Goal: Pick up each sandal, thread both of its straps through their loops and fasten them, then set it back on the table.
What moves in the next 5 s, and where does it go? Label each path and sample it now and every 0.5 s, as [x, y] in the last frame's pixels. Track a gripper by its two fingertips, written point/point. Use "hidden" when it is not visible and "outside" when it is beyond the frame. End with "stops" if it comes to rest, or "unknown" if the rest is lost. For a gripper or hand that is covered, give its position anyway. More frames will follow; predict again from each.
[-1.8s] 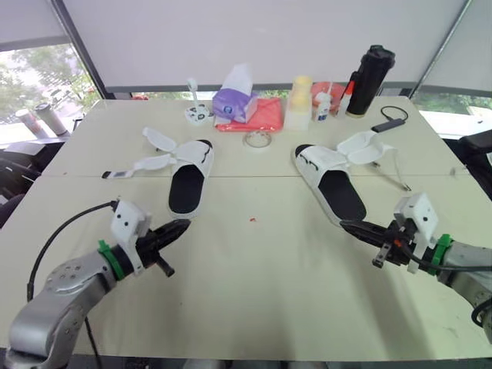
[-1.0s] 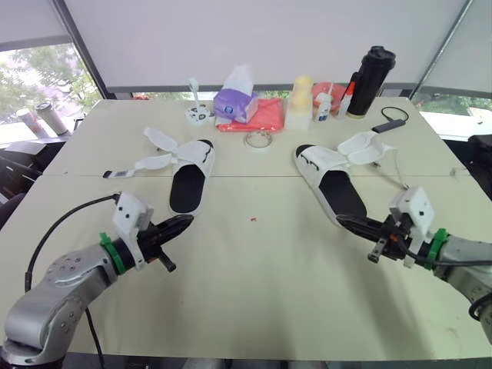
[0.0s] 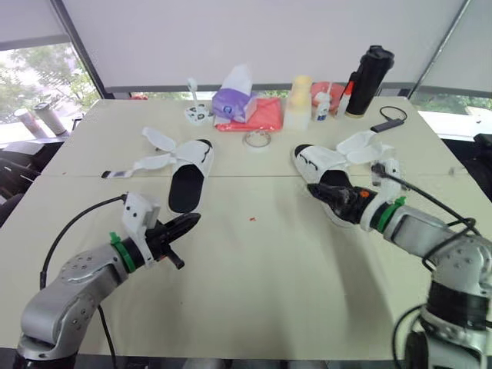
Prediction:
white and black sandal: [333, 178] [327, 177] [320, 175] [313, 172] [312, 171] [302, 203] [291, 230] [278, 238] [278, 244] stops
left gripper: [201, 214]/[199, 217] [203, 215]/[201, 218] [204, 212]/[202, 214] [205, 210]/[204, 212] [206, 210]/[204, 212] [206, 208]/[204, 210] [205, 207]/[203, 209] [209, 222]/[207, 224] [208, 233]/[207, 236] [218, 238]/[217, 241] [232, 247]/[231, 250]
right gripper: [307, 186]/[319, 191] [320, 164]/[333, 186] [315, 144]/[325, 169] [305, 141]/[312, 165] [296, 155]/[300, 163] [285, 196]/[289, 203] [273, 231]/[276, 236] [258, 240]/[262, 244] [246, 245]/[252, 249] [277, 246]/[286, 246] [309, 238]/[326, 222]

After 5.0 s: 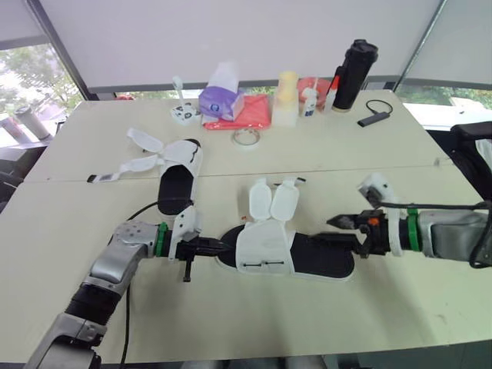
left gripper: [232, 247]/[231, 250] [241, 250]/[238, 254] [242, 249]/[240, 254] [243, 249]/[241, 255] stops
right gripper: [309, 238]/[326, 222] [295, 188]/[300, 191] [285, 178]/[295, 188] [277, 168]/[290, 184] [276, 166]/[287, 179] [278, 175]/[282, 178] [275, 204]/[276, 205] [271, 234]/[270, 232] [272, 260]/[268, 239] [309, 264]/[306, 226] [289, 253]/[295, 233]

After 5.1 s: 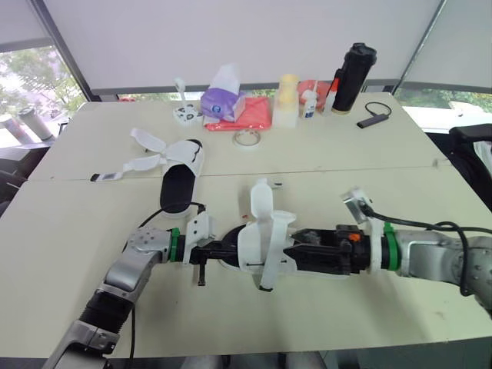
right gripper: [282, 251]/[290, 235] [276, 248]/[282, 239] [269, 245]/[273, 242] [264, 226]/[268, 228] [264, 222]/[267, 223] [265, 214]/[268, 214] [265, 216]/[268, 217] [263, 218]/[266, 219] [265, 227]/[268, 228] stops

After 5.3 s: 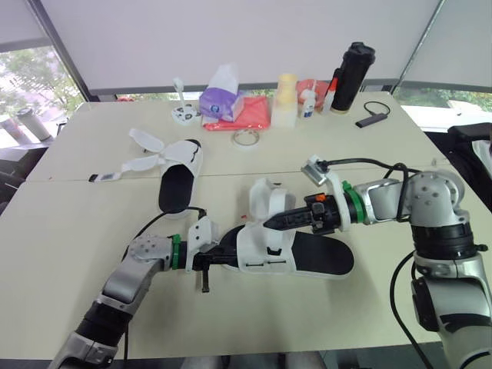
right gripper: [263, 224]/[266, 225] [264, 231]/[267, 231] [266, 237]/[269, 237] [268, 244]/[271, 244] [270, 257]/[273, 256] [274, 266]/[283, 250] [294, 273]/[303, 250] [307, 285]/[312, 266] [293, 294]/[302, 279] [277, 288]/[289, 277] [275, 291]/[286, 282]

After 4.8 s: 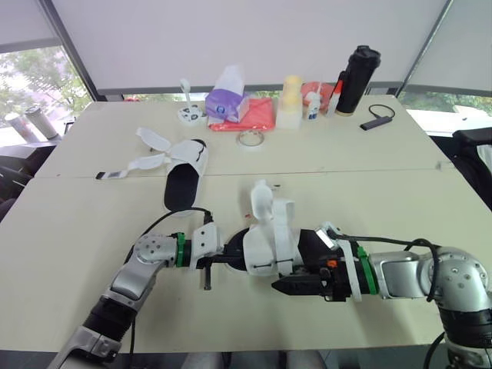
right gripper: [271, 285]/[284, 274] [281, 299]/[290, 293] [292, 313]/[297, 312] [293, 302]/[296, 303] [287, 274]/[291, 275] [282, 240]/[286, 241] [281, 182]/[284, 183] [291, 241]/[295, 218] [270, 271]/[271, 238] [263, 288]/[262, 250] [254, 268]/[256, 255]

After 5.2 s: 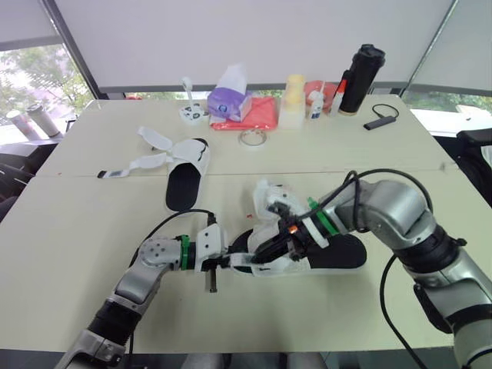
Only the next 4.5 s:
white and black sandal: [293, 248] [281, 226] [278, 225] stops
right gripper: [251, 261]/[253, 258] [269, 201]/[272, 202] [268, 199]/[271, 201] [265, 200]/[268, 202] [261, 201]/[264, 203] [257, 196]/[261, 198] [254, 196]/[262, 187] [250, 209]/[259, 193] [294, 194]/[300, 187] [286, 213]/[290, 212]

